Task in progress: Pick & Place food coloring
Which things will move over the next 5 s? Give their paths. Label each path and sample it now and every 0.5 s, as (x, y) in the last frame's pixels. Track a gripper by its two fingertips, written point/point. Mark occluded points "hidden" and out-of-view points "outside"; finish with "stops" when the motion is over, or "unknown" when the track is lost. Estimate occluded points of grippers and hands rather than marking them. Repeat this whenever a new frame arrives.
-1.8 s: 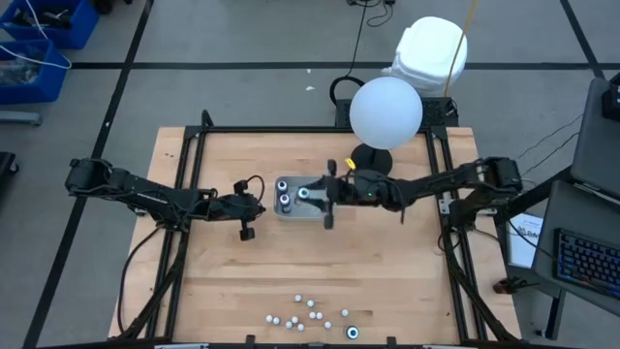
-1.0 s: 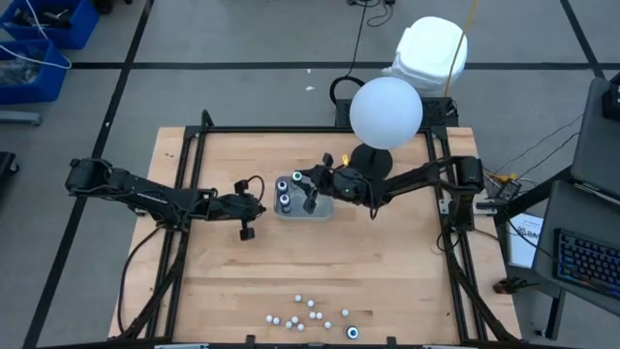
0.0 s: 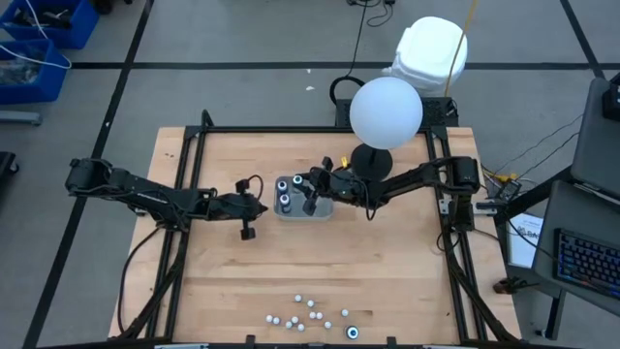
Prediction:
robot's right gripper: (293, 182)/(296, 175) (292, 184)/(295, 178) (291, 188)/(293, 182) (289, 190)/(292, 183) (288, 191)/(292, 181) (288, 191)/(292, 179) (294, 188)/(297, 174) (335, 220)/(335, 217) (356, 229)/(356, 229) (359, 224)/(359, 224) (359, 230)/(359, 230)

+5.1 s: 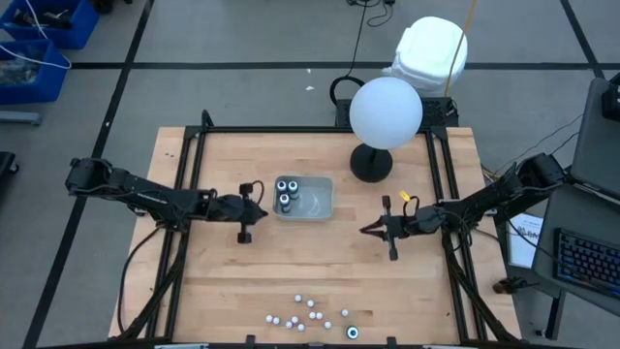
robot's left gripper: (269, 215)/(269, 216) (261, 218)/(261, 219) (249, 208)/(249, 208) stops
robot's right gripper: (359, 231)/(359, 231) (359, 231)/(359, 230) (360, 237)/(360, 236) (351, 278)/(350, 275) (352, 323)/(348, 310) (368, 337)/(361, 316) (364, 337)/(356, 316) (361, 344)/(352, 323) (354, 343)/(346, 322) (353, 342)/(345, 323) (351, 345)/(343, 327)

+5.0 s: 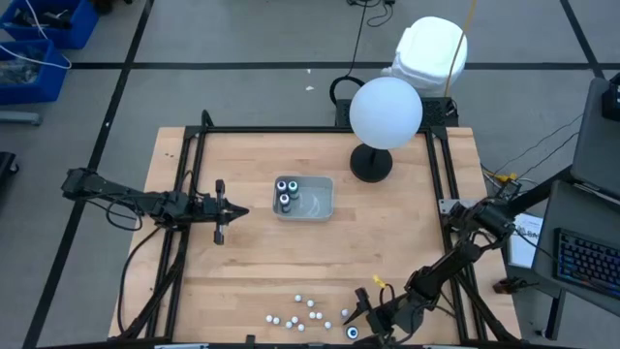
blue food coloring bottle: (352, 333) (352, 333) (351, 327) (351, 322) (330, 267) (306, 207) (303, 205) (300, 203) stops
small white-capped dropper bottle: (345, 313) (345, 313) (344, 313) (344, 312) (335, 299) stops
robot's right gripper: (351, 345)/(343, 327) (351, 347)/(343, 332) (350, 346)/(345, 337) (345, 330)/(342, 322) (322, 269)/(321, 260) (298, 210)/(299, 202) (290, 201)/(292, 194) stops

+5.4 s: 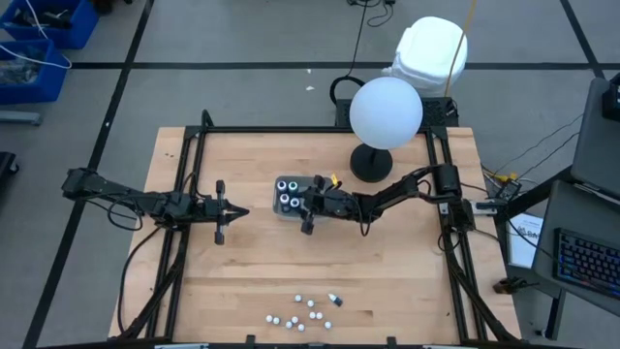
robot's right gripper: (288, 205)/(291, 195) (287, 205)/(291, 190) (287, 205)/(291, 190) (287, 207)/(292, 191) (287, 207)/(292, 192) (287, 211)/(290, 194) (295, 209)/(298, 191) (324, 267)/(320, 246) (360, 302)/(353, 282) (359, 291)/(353, 271) (342, 321)/(339, 303)

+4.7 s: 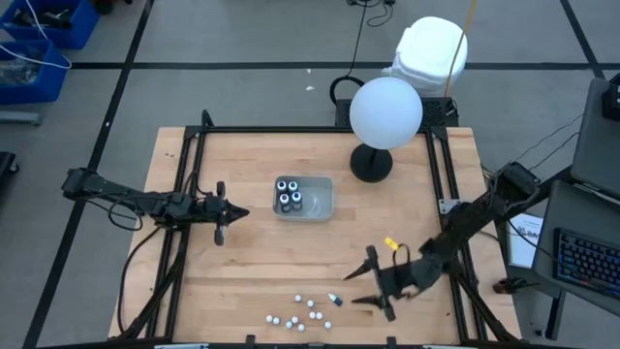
small white-capped dropper bottle: (335, 300) (335, 300) (335, 300) (335, 300) (336, 300) (340, 297) (342, 289) (338, 276) (335, 263) (316, 248) (308, 243)
robot's left gripper: (250, 213)/(250, 213) (250, 212)/(250, 213) (250, 212)/(250, 212) (250, 212)/(250, 212) (250, 211)/(250, 212) (250, 211)/(250, 212) (250, 211)/(250, 212) (250, 210)/(250, 211) (253, 225)/(253, 226) (274, 228)/(272, 240) (294, 234)/(294, 246)
robot's right gripper: (350, 302)/(344, 281) (341, 332)/(337, 316) (335, 322)/(334, 309) (336, 302)/(338, 291) (336, 304)/(338, 293) (336, 300)/(338, 288) (341, 300)/(344, 289) (341, 292)/(341, 289) (334, 265)/(335, 261) (311, 245)/(312, 241) (304, 240)/(305, 237)

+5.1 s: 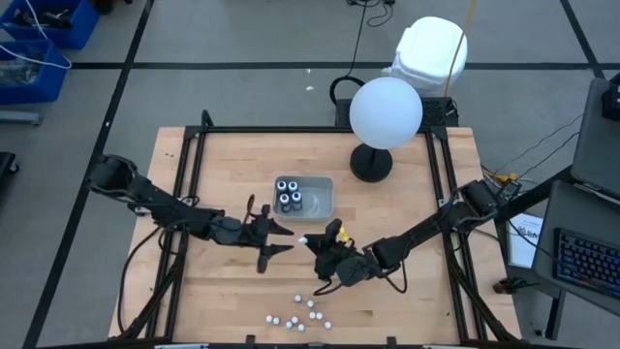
small white-capped dropper bottle: (307, 242) (308, 238) (303, 235) (300, 231) (299, 230) (299, 230) (299, 231) (299, 232) (295, 226) (286, 215) (284, 207)
robot's left gripper: (295, 234)/(295, 247) (300, 226)/(300, 239) (300, 222)/(301, 235) (301, 220)/(302, 232) (302, 222)/(302, 231) (302, 227)/(302, 232) (302, 229)/(302, 233) (301, 230)/(301, 235) (300, 229)/(300, 234) (286, 211)/(287, 216) (284, 201)/(285, 206)
robot's right gripper: (305, 238)/(305, 235) (305, 234)/(306, 231) (300, 231)/(301, 228) (298, 229)/(298, 225) (297, 228)/(298, 225) (297, 229)/(298, 225) (299, 233)/(300, 227) (309, 252)/(311, 244) (343, 250)/(343, 250) (360, 248)/(360, 248) (376, 222)/(376, 222)

